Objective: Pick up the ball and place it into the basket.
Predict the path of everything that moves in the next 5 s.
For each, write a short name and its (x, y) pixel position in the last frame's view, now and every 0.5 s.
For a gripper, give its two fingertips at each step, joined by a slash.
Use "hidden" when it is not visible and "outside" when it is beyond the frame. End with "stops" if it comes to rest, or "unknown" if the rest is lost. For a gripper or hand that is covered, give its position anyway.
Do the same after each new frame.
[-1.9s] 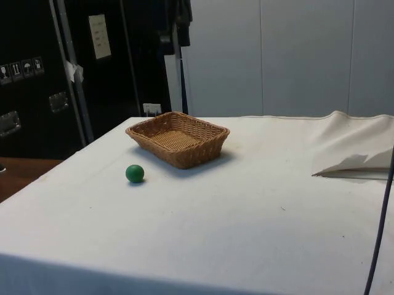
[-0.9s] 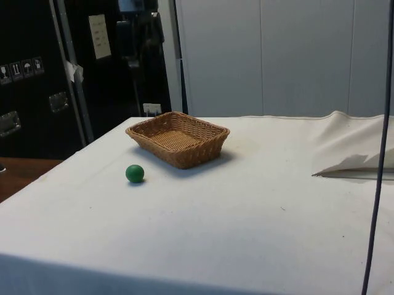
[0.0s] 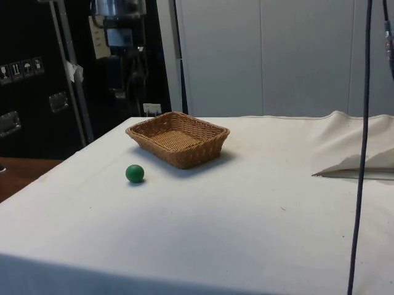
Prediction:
green ball: (135, 173) (135, 173) (135, 173) (135, 173) (135, 173) (135, 173) (134, 173) (133, 171) (132, 170) (130, 151) (131, 131)
gripper: (122, 111)/(140, 97) (120, 128)/(138, 114) (118, 146)/(135, 131) (117, 162)/(134, 147) (122, 172)/(139, 157) (123, 179)/(139, 164) (123, 181)/(138, 167) (124, 179)/(136, 168) (126, 176)/(134, 168) (124, 157)/(133, 149) (124, 137)/(134, 130)

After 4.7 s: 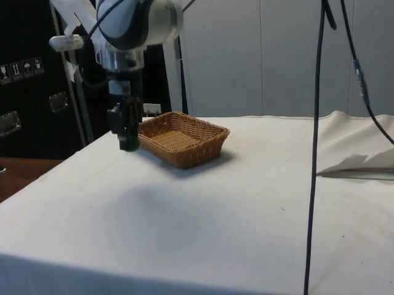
green ball: (130, 143) (131, 124) (134, 121) (143, 115) (152, 112) (164, 115) (173, 118) (180, 127) (183, 134) (184, 138) (180, 142)
gripper: (124, 149)/(133, 142) (125, 128)/(134, 122) (127, 125)/(137, 120) (137, 120)/(146, 114) (147, 117)/(156, 111) (159, 120)/(167, 114) (169, 123)/(176, 116) (176, 132)/(183, 125) (179, 138)/(186, 131) stops

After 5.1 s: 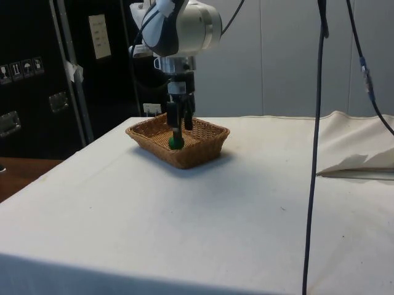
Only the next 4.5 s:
green ball: (176, 143) (167, 145) stops
gripper: (177, 139)/(188, 129) (176, 133)/(188, 124) (175, 120)/(187, 112) (177, 114)/(188, 106) (180, 115)/(190, 107) (179, 120)/(187, 112) (175, 114)/(184, 105) (171, 107)/(180, 97) (168, 98)/(180, 88) (166, 87)/(180, 79)

